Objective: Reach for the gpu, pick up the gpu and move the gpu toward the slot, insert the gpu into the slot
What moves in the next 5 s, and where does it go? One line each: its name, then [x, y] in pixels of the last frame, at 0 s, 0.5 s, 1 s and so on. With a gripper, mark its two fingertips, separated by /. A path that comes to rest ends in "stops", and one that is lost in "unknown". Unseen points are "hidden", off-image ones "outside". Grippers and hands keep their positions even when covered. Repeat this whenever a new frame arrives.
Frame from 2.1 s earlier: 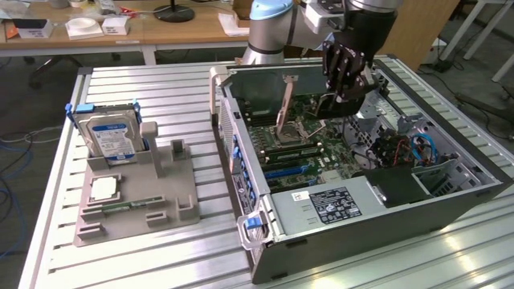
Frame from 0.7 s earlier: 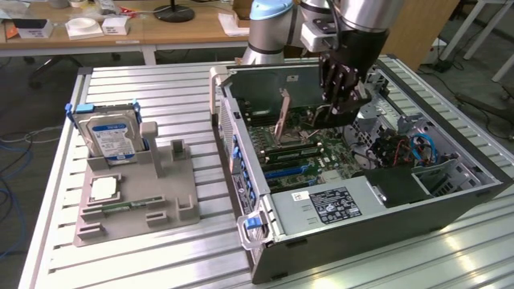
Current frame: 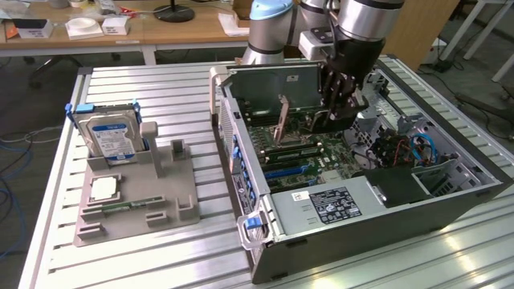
graphics card with metal bracket: [317, 120] [314, 122] [310, 124] [308, 127] [306, 131] [302, 135] [299, 140] [297, 143] [294, 146] [293, 148] [291, 151]
gripper: [323, 121]/[327, 126] [320, 122]/[324, 128] [317, 124]/[320, 130] [315, 127]/[318, 133] [312, 131]/[315, 137] [307, 135]/[310, 141] [306, 139]/[309, 145] [303, 143]/[307, 149] [302, 147]/[305, 153] [300, 149]/[303, 156] [297, 151]/[300, 157]

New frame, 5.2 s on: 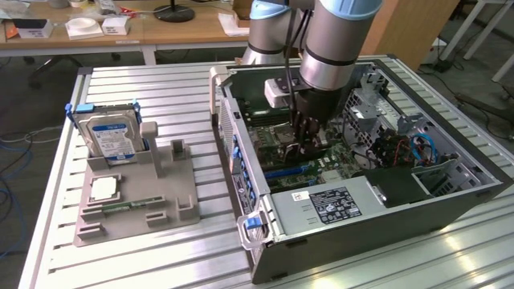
gripper: [296, 152]/[299, 158] [295, 155]/[298, 161] [293, 156]/[296, 163] [292, 157]/[295, 164] [291, 158]/[294, 164] stops

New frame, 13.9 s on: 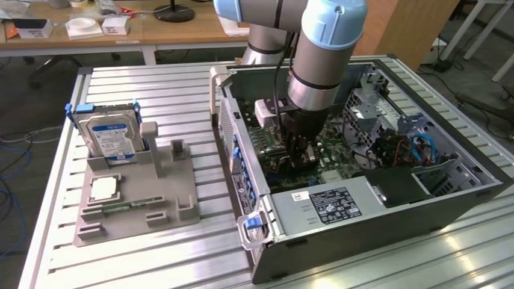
gripper: [287, 165]/[290, 171] [287, 165]/[290, 171] [287, 165]/[290, 171] [287, 165]/[290, 171] [287, 165]/[290, 171] [287, 164]/[290, 171] [287, 163]/[291, 172] [288, 159]/[292, 168] [289, 153]/[294, 162] [291, 147]/[296, 156] [292, 148]/[295, 155]

